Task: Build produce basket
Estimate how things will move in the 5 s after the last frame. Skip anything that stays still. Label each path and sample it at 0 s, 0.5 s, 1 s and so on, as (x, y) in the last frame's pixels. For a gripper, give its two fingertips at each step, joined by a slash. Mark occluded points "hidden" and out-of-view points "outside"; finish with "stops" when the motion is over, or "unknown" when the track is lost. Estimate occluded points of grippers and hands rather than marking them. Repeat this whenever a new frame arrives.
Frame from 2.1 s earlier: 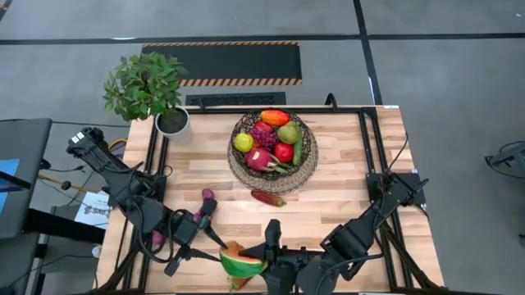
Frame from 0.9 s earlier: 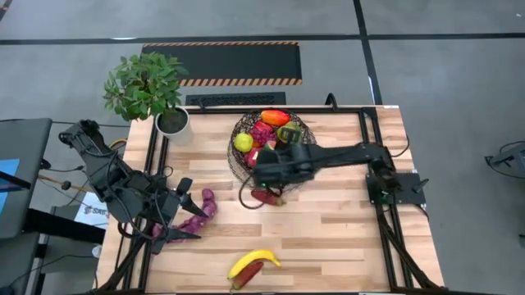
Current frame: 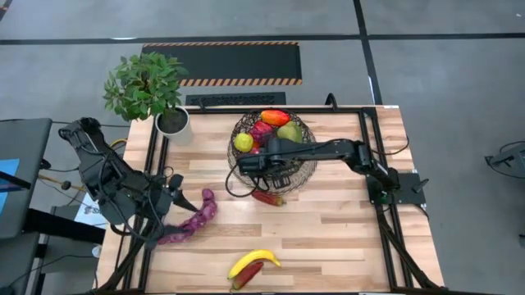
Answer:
robot's left gripper: (201, 214)/(195, 232) (195, 196)/(191, 213) (194, 194)/(190, 212) (194, 194)/(190, 212) (193, 193)/(190, 211) (193, 190)/(191, 208) (193, 187)/(191, 205) (193, 187)/(191, 204) (192, 186)/(191, 203) (188, 188)/(190, 202) (195, 197)/(198, 209)
robot's right gripper: (277, 161)/(275, 155) (277, 165)/(275, 159) (277, 169)/(276, 163) (278, 166)/(276, 153) (278, 160)/(275, 147) (276, 159)/(271, 147) (274, 163)/(270, 152) (270, 170)/(265, 158) (275, 171)/(272, 158) (282, 211)/(282, 197) (244, 265)/(241, 249)

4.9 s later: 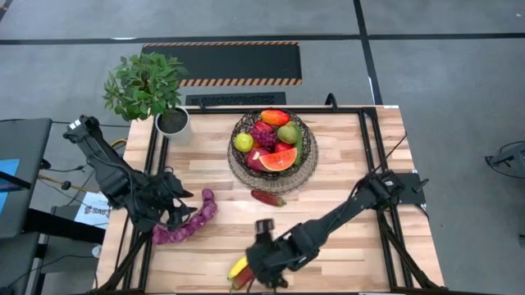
yellow banana: (253, 260) (253, 260) (254, 263) (258, 244) (260, 252) hidden (272, 232) (272, 184) (270, 140) (267, 146) (267, 148)
robot's right gripper: (255, 257)/(253, 242) (243, 275)/(239, 261) (251, 264)/(248, 251) (252, 245)/(251, 239) (240, 241)/(237, 230) outside/(280, 293) outside (267, 165)/(271, 154) (271, 133)/(271, 124) (267, 148)/(264, 141) (267, 148)/(263, 139)

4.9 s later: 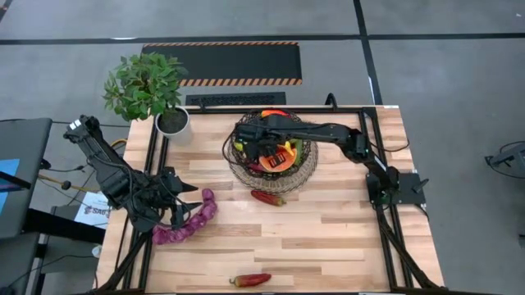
red chili pepper: (267, 197) (267, 197) (267, 197) (267, 197) (267, 197) (267, 197) (267, 197) (265, 196) (266, 201) (296, 223) (319, 235)
robot's right gripper: (267, 147)/(263, 140) (268, 150)/(263, 139) (280, 160)/(279, 147) (286, 203)/(288, 187) (299, 195)/(304, 181) (285, 201)/(290, 190) (271, 203)/(276, 191) (271, 202)/(275, 194) (262, 205)/(264, 198) (306, 234)/(300, 222) (323, 251)/(315, 238)

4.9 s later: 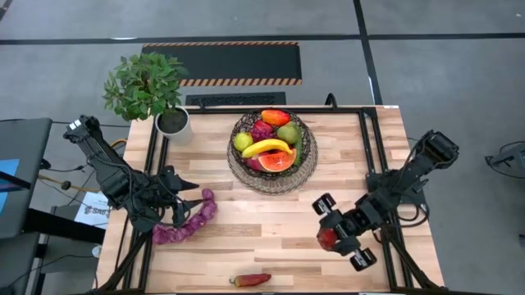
red chili pepper: (327, 238) (284, 220) (272, 190) (268, 157) (264, 124) (262, 119) (261, 121) stops
robot's right gripper: (329, 249)/(321, 237) (284, 233)/(283, 222) (282, 185)/(286, 177) (275, 123)/(279, 114) (267, 123)/(270, 116) (261, 128)/(264, 120) (263, 129)/(266, 120) (263, 125)/(267, 113) (272, 191)/(270, 177) (261, 270)/(257, 254) (257, 281)/(254, 266)

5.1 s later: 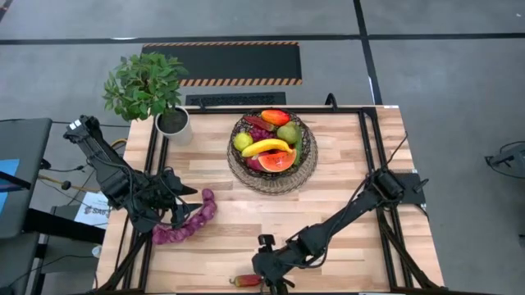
red chili pepper: (251, 280) (251, 280) (251, 280) (253, 269) (258, 235) (266, 202) (266, 202) (267, 201) (269, 201) (267, 201) (270, 219)
robot's right gripper: (257, 281)/(254, 266) (252, 286)/(249, 271) (255, 284)/(252, 269) (255, 283)/(253, 269) (258, 244)/(258, 231) (260, 222)/(263, 208) (265, 211)/(271, 199) (258, 201)/(263, 189) (264, 202)/(269, 192) (266, 201)/(269, 194) (250, 213)/(251, 206)

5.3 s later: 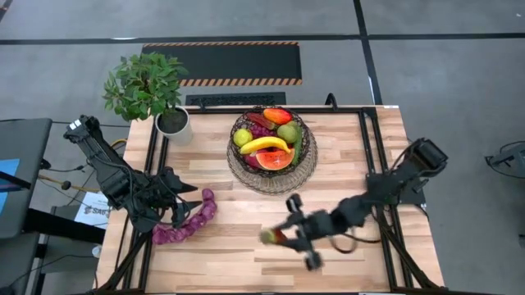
red chili pepper: (274, 237) (314, 277) (277, 252) (285, 199) (298, 134) (304, 134) (303, 137) (302, 140) stops
robot's right gripper: (271, 239)/(268, 228) (315, 281)/(307, 269) (277, 257)/(275, 246) (282, 201)/(286, 194) (293, 136)/(302, 133) (297, 131)/(306, 130) (301, 138)/(311, 139) (303, 137)/(314, 134) (304, 159)/(317, 152) (302, 162)/(315, 154) (305, 159)/(311, 156)

